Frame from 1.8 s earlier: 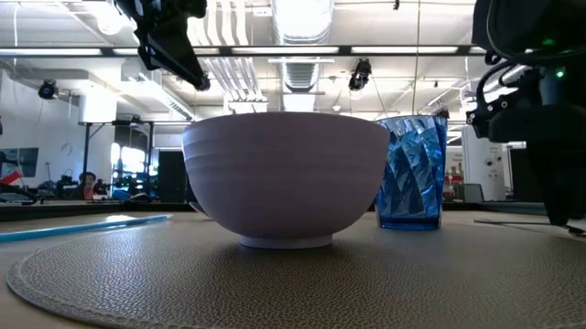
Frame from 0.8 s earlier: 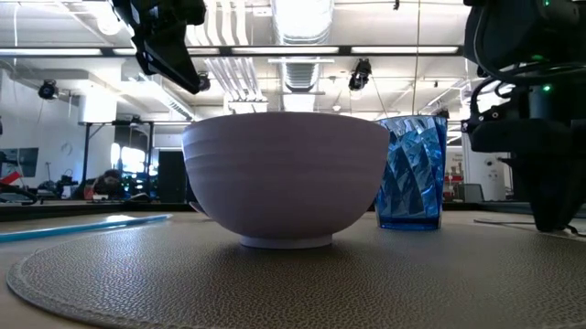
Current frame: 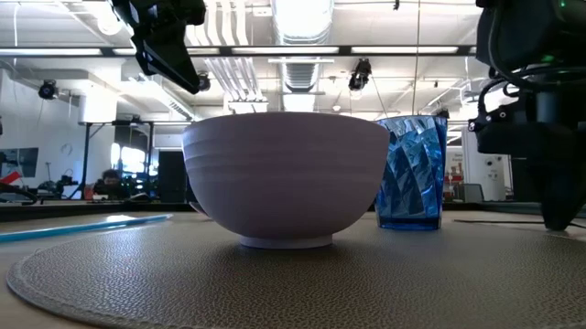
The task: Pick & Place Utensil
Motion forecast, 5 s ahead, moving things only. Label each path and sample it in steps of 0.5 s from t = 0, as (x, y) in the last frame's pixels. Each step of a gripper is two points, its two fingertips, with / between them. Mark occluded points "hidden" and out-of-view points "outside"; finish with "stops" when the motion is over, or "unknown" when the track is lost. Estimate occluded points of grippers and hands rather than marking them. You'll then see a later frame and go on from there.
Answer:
metal fork: (524, 223) (519, 184) (515, 143) (487, 75) (427, 30) (391, 30) (355, 29) (343, 44) (323, 48) (319, 50) (314, 53)
robot's left gripper: (196, 90)/(197, 84) (198, 88)/(200, 82) (214, 77)/(216, 70) (232, 65)/(235, 56) (246, 66)/(249, 58) (260, 50)/(263, 42) (277, 25)/(277, 14) (279, 18)/(279, 5) (280, 6)/outside (276, 6)/outside (276, 2)/outside
robot's right gripper: (557, 228)/(557, 228) (559, 195)/(560, 194) (532, 144)/(532, 144) (472, 74)/(472, 74) (417, 31)/(417, 32) (370, 31)/(370, 31) (340, 13)/(340, 14) (329, 32)/(329, 32) (311, 33)/(312, 33) (304, 39)/(304, 39) (303, 44)/(303, 43)

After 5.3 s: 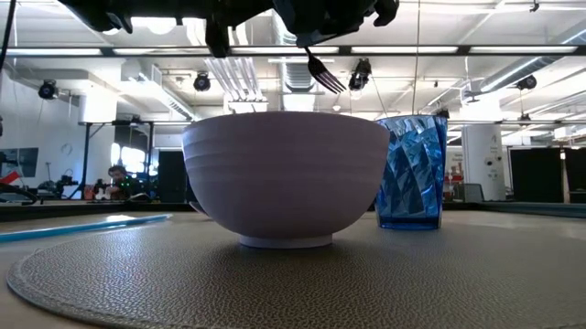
metal fork: (311, 55) (306, 59) (300, 64) (287, 69) (276, 66) (268, 77) (269, 107) (266, 125) (261, 147) (263, 156) (264, 159)
robot's left gripper: outside (277, 1)/(277, 1) (272, 13)/(272, 13) (265, 21)/(265, 21) (263, 20)/(263, 20) (262, 24)/(262, 24) (268, 52)/(268, 52) (265, 77)/(265, 77) (258, 90)/(259, 90) (258, 104)/(258, 104) (257, 105)/(258, 102)
robot's right gripper: (303, 44)/(303, 44) (300, 42)/(306, 42) (310, 11)/(323, 10) (356, 5)/(362, 6) (382, 10)/(386, 10) (390, 19)/(393, 17) stops

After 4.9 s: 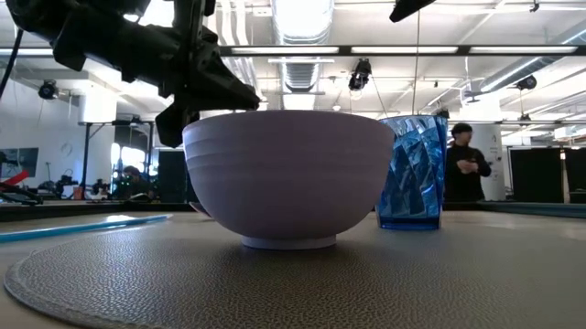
robot's left gripper: (258, 103)/(258, 102) (253, 113)/(255, 110) (253, 115)/(255, 108) (251, 115)/(256, 97) (242, 112)/(247, 91) (222, 84)/(225, 62) (192, 75)/(194, 53) (175, 50)/(179, 35) (135, 95)/(144, 86) (118, 142)/(129, 135) (104, 177)/(116, 173)
robot's right gripper: (393, 21)/(396, 20) (393, 21)/(396, 20) (393, 21)/(396, 20) (393, 21)/(396, 20) (393, 21)/(396, 20) (393, 21)/(396, 20) (392, 21)/(396, 20) (406, 0)/(411, 2) outside outside/(418, 2) (416, 2)/(421, 5)

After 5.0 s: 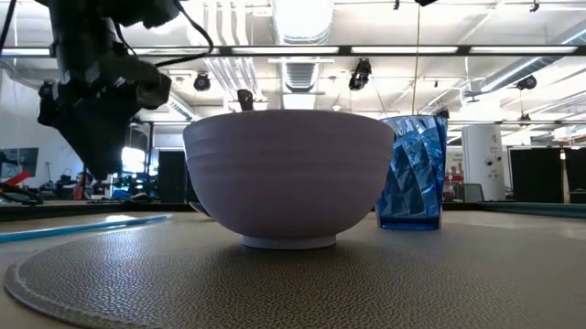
blue straw: (81, 228) (81, 228) (81, 228) (91, 227) (94, 216) (92, 201) (118, 147) (169, 95) (215, 42) (234, 9) (273, 6)
robot's left gripper: (104, 177)/(116, 173) (96, 207)/(108, 209) (94, 224)/(107, 230) (92, 231)/(96, 233) (80, 236)/(80, 236) (86, 203)/(86, 203) (129, 143)/(129, 143) (193, 90)/(193, 90) (235, 26)/(235, 26) outside outside
robot's right gripper: (416, 2)/(421, 5) (416, 2)/(421, 5) (416, 2)/(421, 5) (416, 2)/(421, 5) (416, 2)/(421, 5) (417, 2)/(421, 7) (420, 1)/(421, 8) outside/(423, 9) (424, 21)/(423, 28) (399, 5)/(395, 13) outside

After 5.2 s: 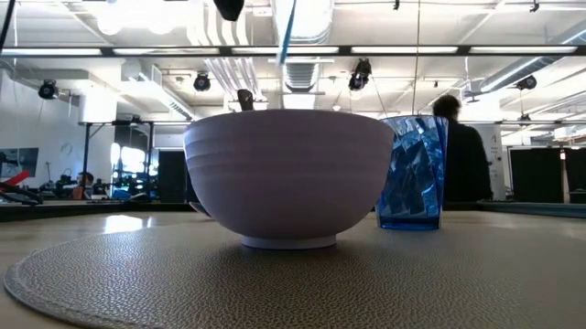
blue straw: (293, 7) (302, 11) (311, 15) (311, 15) (311, 15) (310, 15) (329, 16) (387, 5) (403, 18) (415, 42) (414, 95)
robot's left gripper: outside outside outside outside outside outside outside outside outside (251, 4)/outside (250, 6)/outside
robot's right gripper: outside outside outside outside outside outside outside outside outside (409, 6)/(409, 6) (403, 31)/(403, 31)

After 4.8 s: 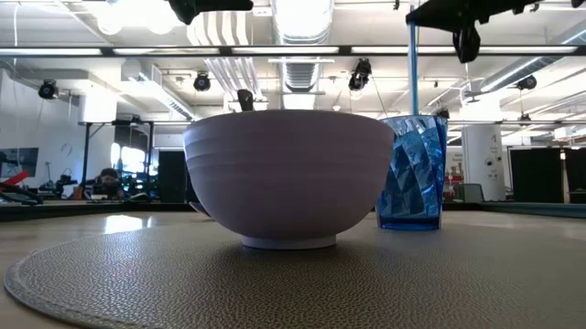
blue straw: (414, 82) (413, 114) (408, 128) (407, 134) (404, 133) (405, 137) (412, 138) stops
robot's left gripper: (250, 5)/outside (249, 8)/outside (239, 29)/(246, 22) (230, 58)/(238, 54) (219, 77)/(228, 75) (215, 83)/(224, 82) (215, 83)/(223, 82) (215, 84)/(224, 82) (216, 94)/(225, 91) (218, 121)/(228, 116) (223, 144)/(233, 139)
robot's right gripper: (405, 23)/(405, 23) (400, 49)/(400, 49) (390, 68)/(390, 68) (388, 75)/(388, 75) (387, 71)/(389, 79) (390, 59)/(393, 77) (405, 59)/(407, 80) (418, 75)/(420, 97) (435, 68)/(433, 94) (456, 42)/(449, 75) outside/(441, 12)

